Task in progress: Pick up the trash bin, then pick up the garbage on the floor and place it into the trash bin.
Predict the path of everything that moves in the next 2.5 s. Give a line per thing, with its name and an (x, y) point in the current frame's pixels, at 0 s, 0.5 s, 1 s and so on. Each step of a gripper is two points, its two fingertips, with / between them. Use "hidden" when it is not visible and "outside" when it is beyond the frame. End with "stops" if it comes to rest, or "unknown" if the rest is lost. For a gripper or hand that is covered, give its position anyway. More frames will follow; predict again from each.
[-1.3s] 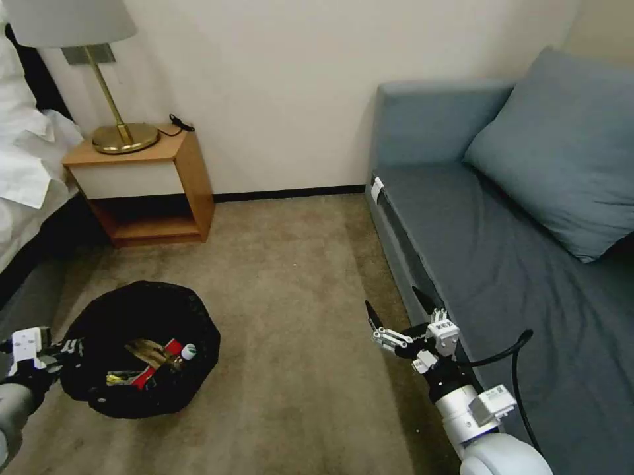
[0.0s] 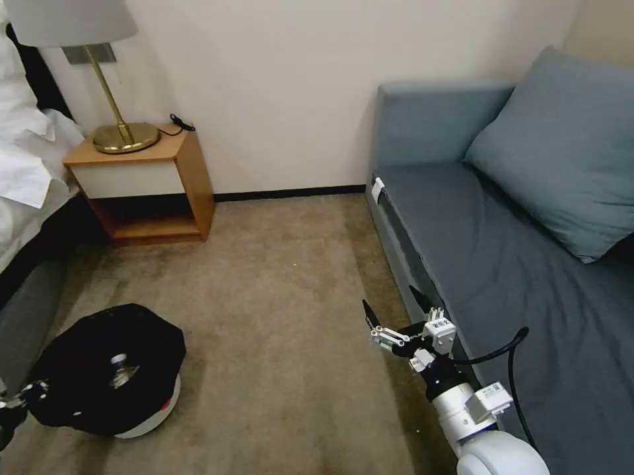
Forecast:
robot's left gripper: (49, 378)/(51, 376) (32, 386)/(52, 370) (6, 342)/(57, 324) (99, 313)/(156, 311) (155, 318)/(207, 324) (153, 319)/(205, 324)

